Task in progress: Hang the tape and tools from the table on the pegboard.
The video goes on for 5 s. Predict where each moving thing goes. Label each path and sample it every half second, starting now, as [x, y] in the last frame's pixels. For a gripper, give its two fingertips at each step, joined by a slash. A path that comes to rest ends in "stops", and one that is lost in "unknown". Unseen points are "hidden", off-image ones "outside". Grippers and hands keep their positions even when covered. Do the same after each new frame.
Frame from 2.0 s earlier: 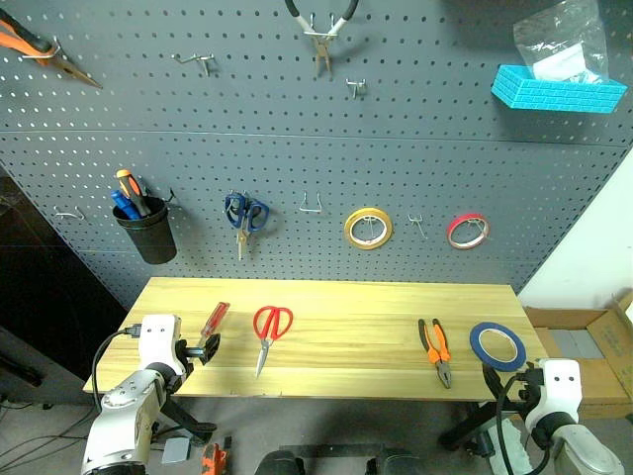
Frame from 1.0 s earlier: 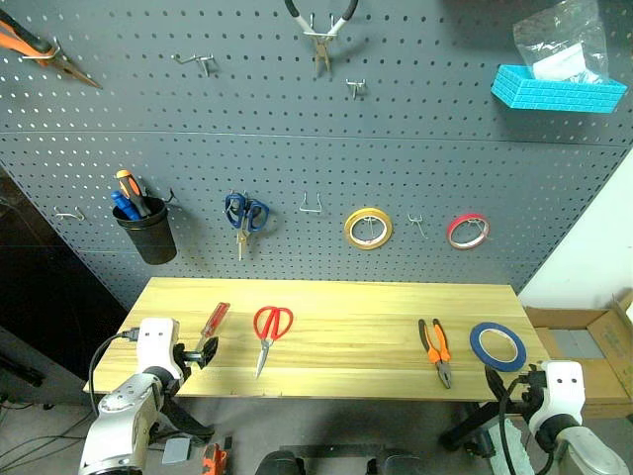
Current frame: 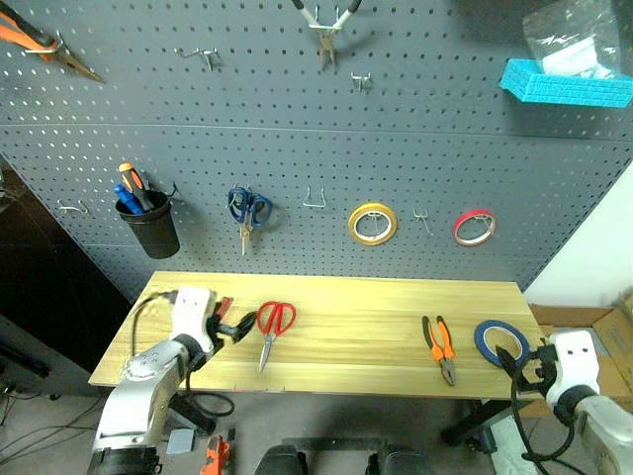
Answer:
blue tape roll: [501, 343] [511, 330] [516, 315] [522, 308] [521, 307] [518, 310] [518, 329] [505, 274] [457, 230] [448, 214] [441, 220]
orange and black pliers: [440, 348] [447, 333] [451, 321] [454, 316] [454, 316] [454, 316] [456, 317] [446, 319] [444, 325] stops
red scissors: [272, 332] [269, 314] [266, 301] [265, 294] [264, 294] [263, 293] [266, 295] [261, 303] [267, 309] stops
red-handled screwdriver: [209, 330] [202, 315] [196, 302] [193, 296] [192, 295] [191, 294] [195, 297] [192, 308] [198, 310] stops
left gripper: [222, 303]/[257, 312] [360, 297]/[384, 322] [424, 304]/[450, 335] [443, 304]/[473, 337] [443, 303]/[473, 336] [450, 302]/[479, 337] [434, 287]/[459, 326] [380, 260]/[405, 294] [345, 243]/[375, 268] [349, 241]/[381, 266] [357, 238]/[389, 261]
right gripper: [497, 346]/[543, 338] [487, 336]/[526, 319] [475, 333]/[510, 319] [483, 328]/[516, 315] [489, 322]/[521, 312] [496, 321]/[515, 316] [507, 342]/[517, 337] [477, 302]/[486, 291] [435, 262]/[442, 249] [432, 246]/[437, 234] [424, 253]/[432, 238]

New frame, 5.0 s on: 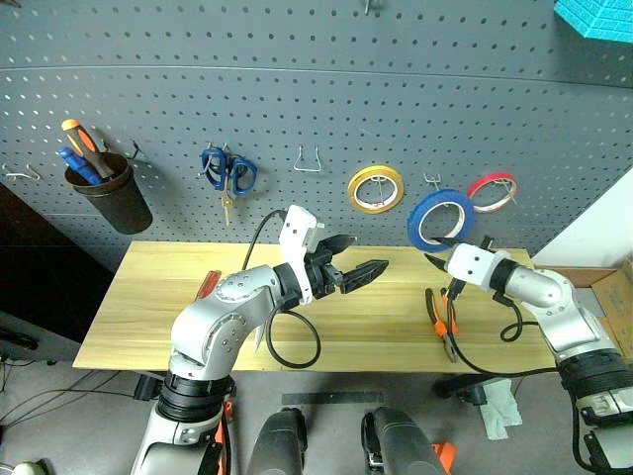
blue tape roll: [441, 220] [435, 210] [426, 207] [435, 203] [444, 198] [449, 195] [450, 194] [451, 194] [449, 198] [448, 205] [451, 209]
orange and black pliers: [443, 325] [441, 324] [440, 323] [444, 320] [448, 318] [451, 315] [449, 313] [447, 311] [414, 267] [377, 207] [357, 164]
red scissors: [266, 309] [265, 309] [262, 309] [264, 305] [266, 300] [266, 296] [266, 295] [265, 294] [267, 297] [270, 302] [273, 301]
red-handled screwdriver: [197, 310] [196, 310] [194, 311] [195, 306] [196, 300] [196, 297] [195, 296] [194, 296] [196, 298] [199, 301] [203, 299]
left gripper: [357, 238]/[389, 261] [360, 239]/[392, 264] [341, 275]/[372, 301] [338, 293]/[366, 323] [342, 300]/[369, 334] [342, 303]/[371, 338] [343, 298]/[372, 334] [343, 294]/[373, 329] [318, 273]/[353, 300] [292, 247]/[331, 265] [276, 228]/[319, 243]
right gripper: [424, 253]/[432, 238] [425, 267]/[446, 228] [427, 300]/[454, 261] [428, 304]/[458, 277] [428, 302]/[462, 288] [434, 304]/[464, 297] [437, 307]/[461, 301] [440, 310]/[457, 305] [401, 268]/[425, 258] [356, 210]/[390, 195] [335, 164]/[371, 155]

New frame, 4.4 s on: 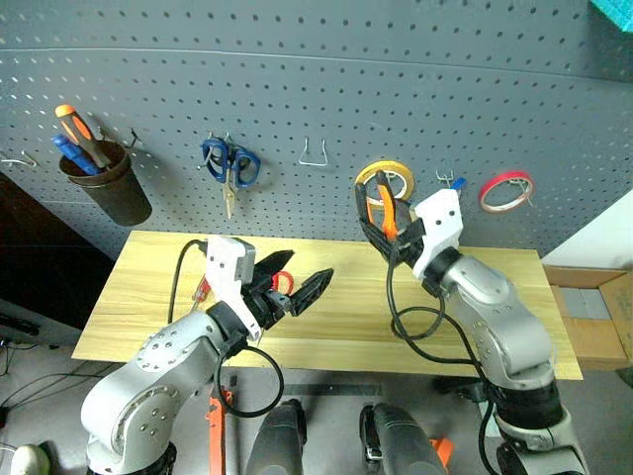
blue tape roll: [447, 204] [450, 208] [453, 212] [455, 215] [457, 211] [460, 211] [462, 211] [459, 205] [465, 198] [461, 196] [456, 194]
orange and black pliers: [381, 216] [361, 173] [340, 130] [328, 109] [330, 113] [337, 134] [339, 140] [331, 131] [331, 120] [326, 118] [319, 118]
red scissors: [269, 302] [272, 301] [276, 301] [278, 301] [279, 299] [280, 299] [282, 299] [278, 294] [277, 290] [274, 289] [271, 288]
red-handled screwdriver: [198, 301] [202, 299] [207, 298] [210, 297] [211, 295] [213, 294] [214, 294] [210, 291] [206, 286] [203, 287] [200, 289]
left gripper: [295, 251]/[333, 269] [279, 232]/[321, 247] [264, 212]/[309, 226] [253, 203]/[299, 217] [253, 211]/[299, 226] [254, 216]/[299, 232] [262, 229]/[306, 246] [232, 286]/[267, 298] [241, 305]/[276, 312] [248, 306]/[272, 310] [256, 302]/[264, 305]
right gripper: [360, 220]/[394, 203] [339, 174]/[375, 163] [319, 128]/[356, 123] [307, 105]/[345, 102] [309, 111]/[348, 103] [314, 141]/[361, 124] [329, 172]/[374, 147] [351, 299]/[375, 258] [353, 339]/[367, 290] [353, 346]/[366, 295] [352, 345]/[365, 294]

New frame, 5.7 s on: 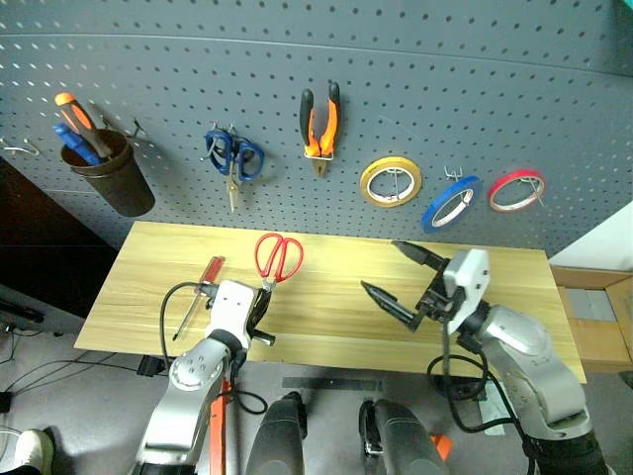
blue tape roll: [450, 203] [446, 216] [438, 224] [437, 224] [436, 224] [438, 219] [453, 203] [460, 191] [465, 186] [465, 185] [462, 192]
orange and black pliers: [319, 130] [325, 150] [323, 162] [323, 163] [321, 164] [321, 156] [325, 130] [321, 110] [321, 100] [319, 98] [320, 108]
red scissors: [272, 275] [249, 238] [242, 201] [242, 210] [243, 203] [243, 194] [232, 172] [222, 157] [222, 148] [219, 147] [224, 155]
red-handled screwdriver: [199, 296] [205, 304] [205, 311] [205, 311] [204, 312] [205, 308] [204, 292] [198, 284] [197, 280] [199, 280] [203, 280]
left gripper: [262, 289]/[270, 291] [240, 256]/[248, 258] [234, 221]/[243, 223] [231, 233]/[246, 234] [214, 242]/[255, 244] [197, 282]/[236, 286] [187, 279]/[225, 282] [191, 272]/[226, 274] [194, 266]/[221, 268] [202, 258]/[216, 262] [209, 257]/[223, 260]
right gripper: [361, 281]/[391, 241] [363, 263]/[394, 222] [360, 247]/[394, 208] [361, 244]/[397, 206] [357, 253]/[391, 212] [329, 285]/[359, 239] [309, 289]/[335, 244] [314, 292]/[341, 248] [315, 291]/[343, 247] [314, 288]/[343, 243] [333, 280]/[363, 234]

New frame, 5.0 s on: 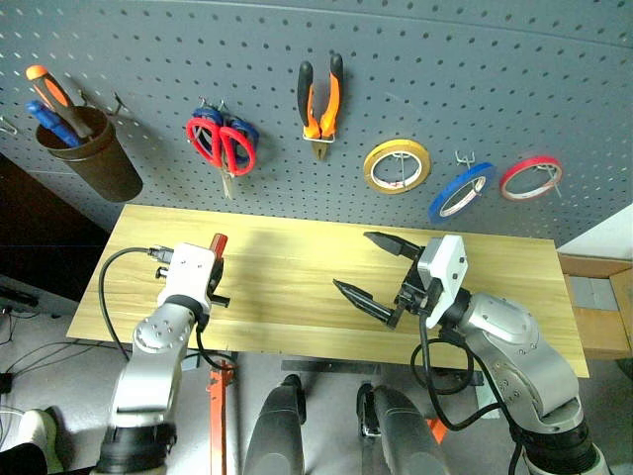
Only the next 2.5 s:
blue tape roll: [462, 192] [460, 207] stops
orange and black pliers: [320, 108] [336, 131] [340, 137] [337, 136] stops
red scissors: [224, 155] [244, 169] [253, 172] [249, 172] stops
red-handled screwdriver: [203, 280] [159, 183] [130, 89] [127, 87] [126, 124] [137, 142]
left gripper: [209, 257]/[223, 260] [156, 156]/[171, 157] [122, 63]/[138, 63] [118, 64]/[134, 65] [114, 106]/[130, 107] [100, 123]/[145, 124]
right gripper: [333, 280]/[363, 234] [322, 229]/[362, 186] [312, 199]/[355, 158] [310, 196]/[354, 155] [312, 198]/[356, 157] [313, 200]/[357, 160]

